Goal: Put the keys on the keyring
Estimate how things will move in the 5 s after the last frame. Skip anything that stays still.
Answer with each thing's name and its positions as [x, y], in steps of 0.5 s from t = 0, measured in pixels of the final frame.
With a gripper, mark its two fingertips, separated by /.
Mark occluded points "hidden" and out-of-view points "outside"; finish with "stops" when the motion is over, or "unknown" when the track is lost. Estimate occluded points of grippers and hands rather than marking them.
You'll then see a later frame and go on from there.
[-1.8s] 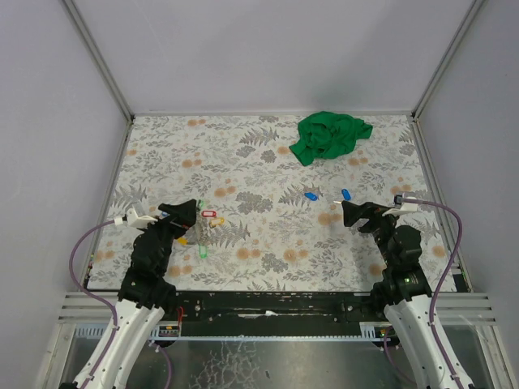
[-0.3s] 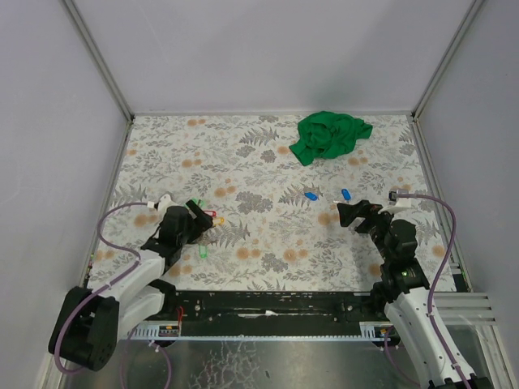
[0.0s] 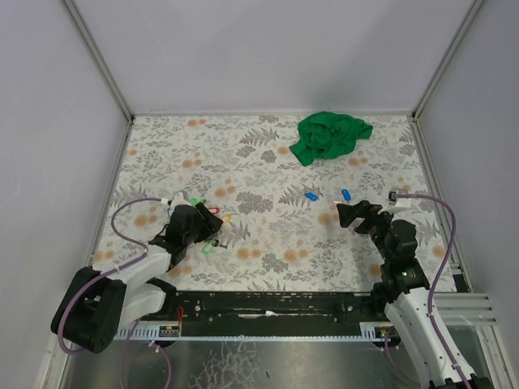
large metal keyring with colored tagged keys: [201, 225] [232, 228] [245, 230] [245, 231] [245, 231] [245, 231] [246, 232] [246, 232] stops
robot's left gripper: [211, 228]/[222, 221] [259, 229]/[266, 227] [261, 238]/[269, 237] [243, 241]/[252, 240] [253, 240]/[261, 241] [260, 243]/[266, 244] [261, 250]/[266, 252] [261, 242]/[266, 244] [259, 243]/[264, 245] [256, 239]/[257, 239] [262, 228]/[263, 228]
robot's right gripper: [338, 204]/[360, 206] [327, 210]/[348, 210] [319, 215]/[337, 214] [302, 223]/[318, 218] [296, 228]/[310, 221] [294, 230]/[309, 222] [293, 231]/[308, 224] [294, 229]/[309, 222] [294, 230]/[309, 223] [294, 230]/[309, 223] [290, 230]/[304, 220]

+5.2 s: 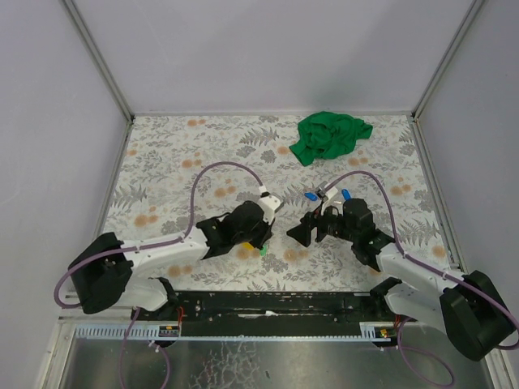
robot's left gripper: [270, 234]/[271, 235] [277, 241]/[279, 243] [275, 236]/[280, 241] [266, 240]/[272, 245] [249, 235]/[257, 238] [247, 238]/[254, 241] stops
robot's right gripper: [287, 232]/[300, 220] [288, 231]/[301, 219] [288, 231]/[301, 219] [286, 238]/[297, 226] [274, 250]/[277, 245] [275, 255]/[277, 251] [277, 252]/[279, 247] [276, 249]/[278, 246] [278, 244]/[278, 244] [281, 245]/[282, 243] [282, 240]/[283, 238]

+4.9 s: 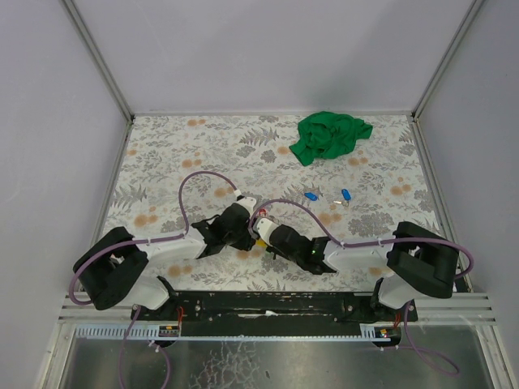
robot's left gripper: [247, 239]/[254, 242] [247, 239]/[254, 242] [248, 239]/[254, 242] [248, 239]/[254, 242] [248, 239]/[254, 242] [248, 239]/[255, 242] [248, 239]/[255, 242] [248, 239]/[255, 242] [248, 239]/[254, 241] [247, 238]/[254, 241] [249, 227]/[255, 229]
robot's right gripper: [282, 241]/[283, 239] [283, 237]/[284, 236] [281, 240]/[282, 238] [279, 240]/[280, 239] [278, 241]/[279, 239] [279, 242]/[281, 239] [282, 239]/[286, 235] [280, 239]/[283, 235] [281, 237]/[282, 236] [278, 234]/[278, 234] [274, 233]/[274, 233]

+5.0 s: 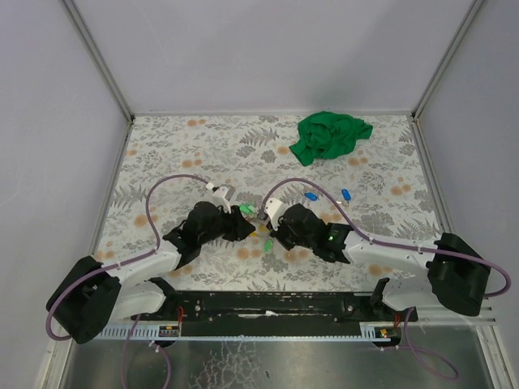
large metal keyring with colored tagged keys: [258, 226] [257, 228] [258, 245] [254, 242] [254, 241] [254, 241] [256, 241] [258, 238] [250, 229] [239, 218] [241, 218]
robot's left gripper: [249, 226]/[255, 227] [259, 225]/[263, 226] [259, 225]/[263, 228] [261, 222]/[265, 224] [256, 222]/[261, 225] [255, 229]/[262, 234] [261, 235]/[262, 236] [268, 225]/[269, 226] [262, 219]/[262, 220] [243, 216]/[244, 216] [249, 223]/[249, 224]
robot's right gripper: [273, 233]/[273, 233] [273, 221]/[273, 221] [273, 219]/[273, 219] [270, 222]/[270, 222] [270, 223]/[270, 223] [269, 224]/[269, 224] [272, 222]/[272, 222] [287, 218]/[293, 211] [293, 219]/[299, 212] [286, 224]/[290, 217] [276, 231]/[279, 221]

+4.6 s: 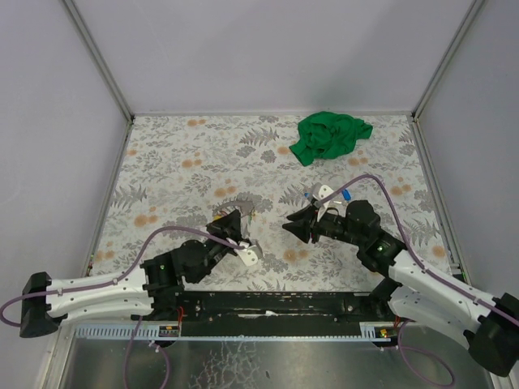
large metal keyring with colored tagged keys: [235, 214] [242, 220] [247, 224] [247, 224] [248, 225] [248, 225] [249, 227] [248, 228] [247, 229] stops
robot's left gripper: [242, 214]/[243, 215] [251, 224]/[251, 224] [254, 228]/[254, 229] [255, 230]/[255, 230] [255, 231]/[255, 231] [256, 232]/[256, 233] [256, 233]/[256, 234] [254, 232]/[254, 233] [254, 235]/[254, 236] stops
robot's right gripper: [283, 225]/[287, 217] [275, 229]/[278, 219] [273, 231]/[274, 227] [271, 234]/[272, 230] [270, 235]/[270, 234] [269, 234]/[269, 234] [272, 227]/[272, 227] [273, 238]/[273, 233] [271, 241]/[271, 235] [268, 241]/[269, 236] [266, 241]/[266, 239]

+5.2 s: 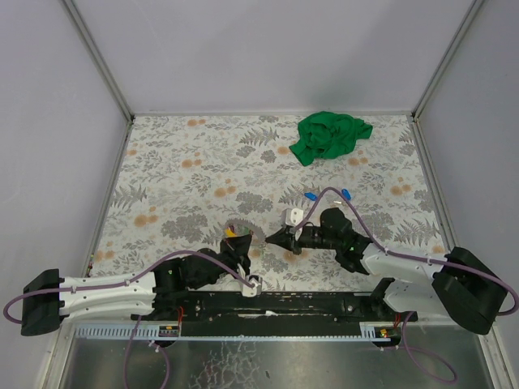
large metal keyring with colored tagged keys: [244, 233] [244, 229] [241, 223] [240, 221] [243, 225] [246, 228] [246, 230] [246, 232] stops
robot's left gripper: [253, 240]/[253, 240] [251, 234]/[251, 235] [248, 226]/[248, 227] [246, 225]/[247, 226] [251, 232]/[251, 233] [253, 234]/[253, 235] [254, 236]/[254, 236] [255, 236]/[255, 237] [256, 237]/[256, 237] [258, 229]/[260, 238] [248, 232]/[260, 243]

